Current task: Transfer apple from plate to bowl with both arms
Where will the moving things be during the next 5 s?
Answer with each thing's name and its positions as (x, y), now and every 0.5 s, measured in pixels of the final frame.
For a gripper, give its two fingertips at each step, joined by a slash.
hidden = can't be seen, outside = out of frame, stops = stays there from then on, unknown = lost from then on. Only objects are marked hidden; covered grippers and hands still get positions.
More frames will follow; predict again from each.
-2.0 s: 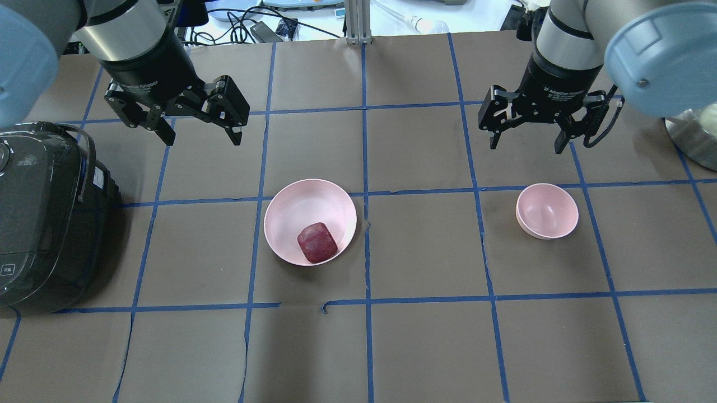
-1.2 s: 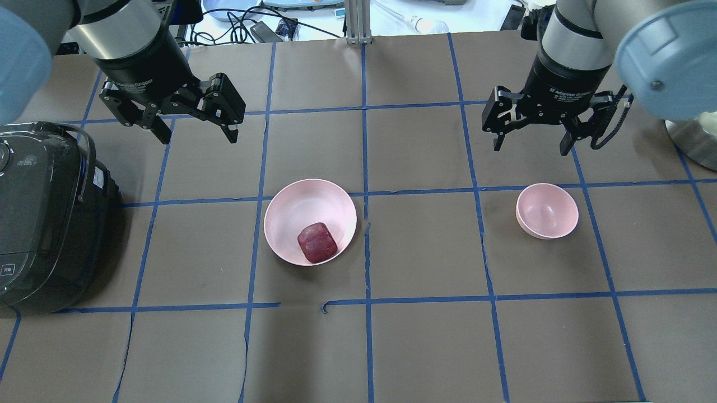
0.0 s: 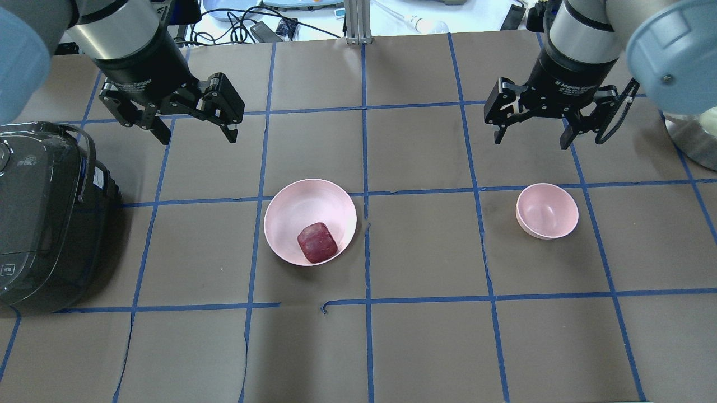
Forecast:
robot's left gripper: (171, 140)/(232, 138) (171, 140)/(232, 138) (170, 140)/(231, 138) (170, 140)/(231, 138) (170, 140)/(231, 138) (170, 140)/(231, 138) (169, 140)/(231, 138) (176, 146)/(236, 142) (232, 184)/(285, 168) (278, 231)/(321, 210) (292, 249)/(330, 229)
robot's right gripper: (500, 140)/(560, 146) (497, 138)/(557, 145) (496, 137)/(556, 144) (492, 136)/(552, 144) (492, 137)/(551, 144) (490, 134)/(550, 142) (490, 136)/(549, 143) (499, 132)/(558, 140) (567, 137)/(622, 151) (571, 170)/(618, 183) (554, 202)/(597, 213)

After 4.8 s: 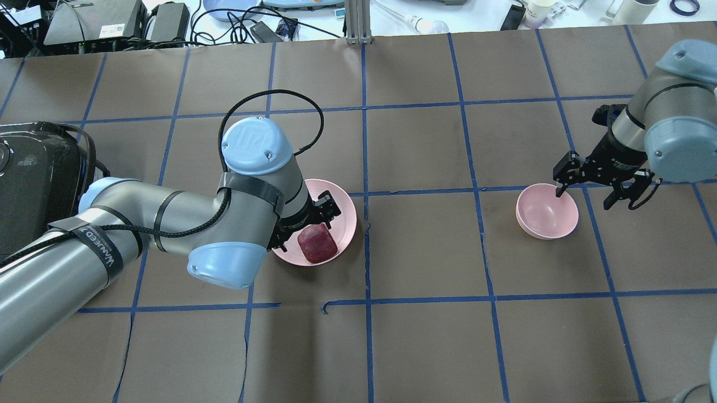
dark red apple: (317, 242) (317, 242) (318, 235) (315, 216) (306, 184) (307, 174) (330, 181) (381, 203) (413, 222) (417, 232) (418, 235)
small pink bowl: (547, 210) (547, 210) (545, 208) (520, 199) (462, 194) (422, 222) (419, 233) stops
robot's left gripper: (286, 245)/(326, 224) (297, 249)/(334, 229) (301, 247)/(334, 229) (303, 219)/(332, 208) (290, 179)/(322, 175) (288, 170)/(322, 166) (312, 184)/(342, 170) (364, 211)/(388, 189) (399, 231)/(420, 208) (401, 239)/(422, 216) (396, 239)/(426, 211)
robot's right gripper: (560, 192)/(604, 204) (549, 211)/(589, 222) (557, 218)/(574, 223) (556, 206)/(559, 207) (480, 199)/(482, 200) (444, 229)/(446, 229) (440, 227)/(453, 226) (483, 196)/(525, 197) (533, 184)/(578, 189) (541, 174)/(586, 179) (547, 159)/(594, 164)

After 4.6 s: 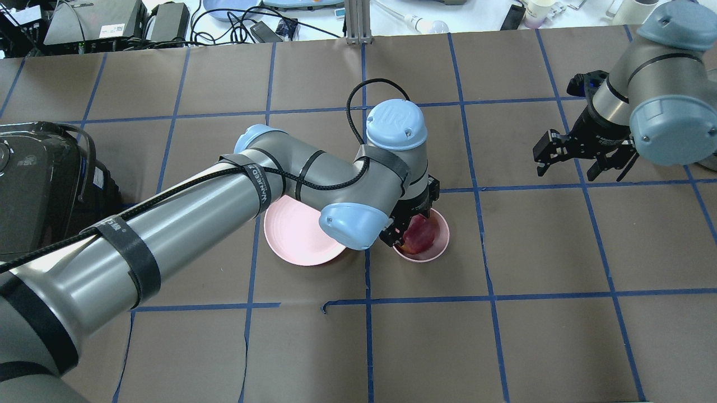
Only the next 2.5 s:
robot's left gripper: (400, 240)/(423, 216) (394, 233)/(426, 206) (351, 185)/(394, 161) (279, 122)/(335, 106) (211, 117)/(270, 111) (179, 128)/(239, 124)
robot's right gripper: (541, 172)/(587, 177) (548, 156)/(596, 161) (559, 135)/(612, 140) (523, 115)/(581, 121) (501, 118)/(560, 123) (505, 120)/(565, 121)

